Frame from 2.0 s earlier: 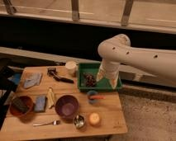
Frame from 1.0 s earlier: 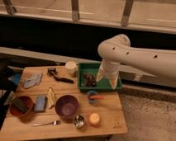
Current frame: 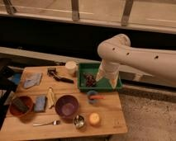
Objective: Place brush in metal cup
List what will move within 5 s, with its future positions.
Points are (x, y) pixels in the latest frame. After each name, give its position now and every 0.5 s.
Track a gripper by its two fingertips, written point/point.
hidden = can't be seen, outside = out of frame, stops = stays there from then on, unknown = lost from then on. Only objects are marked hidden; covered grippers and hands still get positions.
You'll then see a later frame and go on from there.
robot's right gripper: (100, 80)/(117, 87) (85, 73)/(102, 78) (80, 72)/(98, 76) (77, 69)/(94, 73) (61, 65)/(77, 67) (58, 64)/(74, 67) (53, 64)/(69, 64) (46, 64)/(61, 62) (47, 64)/(61, 62) (53, 73)/(66, 72) (55, 76)/(69, 75)

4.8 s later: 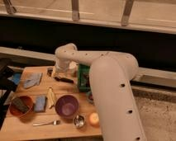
black-handled brush: (59, 76) (59, 76) (59, 76) (59, 76) (59, 76) (59, 76) (59, 76) (59, 76) (59, 77) (57, 78) (55, 80)
robot's right gripper: (55, 76)/(68, 75) (55, 76)/(69, 75) (57, 77)/(70, 77) (57, 75)/(69, 73) (57, 75)/(70, 73) (56, 74)/(68, 71) (55, 75)/(67, 72) (52, 76)/(64, 74) (50, 79)/(61, 76) (54, 78)/(59, 77) (55, 79)/(56, 78)

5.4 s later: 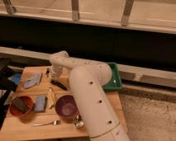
black-handled brush: (55, 80) (59, 73) (67, 72) (73, 76) (74, 77) (75, 80) (75, 80) (77, 85) (81, 93) (85, 98) (87, 100)
robot's right gripper: (56, 79)/(56, 78) (57, 71)/(58, 71) (65, 70)/(66, 70) (72, 75)/(73, 74) (71, 74)/(72, 74) (72, 79)/(73, 79) (72, 79)/(73, 79) (74, 85)/(75, 84) (77, 91)/(78, 91) (84, 99)/(84, 98) (83, 99)/(84, 98)

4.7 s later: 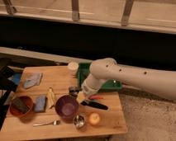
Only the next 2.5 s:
black-handled brush: (87, 99) (87, 101) (89, 106) (92, 111) (94, 114) (92, 115)
robot's right gripper: (83, 99)/(84, 98) (84, 101)/(84, 100) (86, 106)/(87, 105) (89, 111)/(90, 111) (91, 114)/(91, 113) (89, 115)/(89, 114)

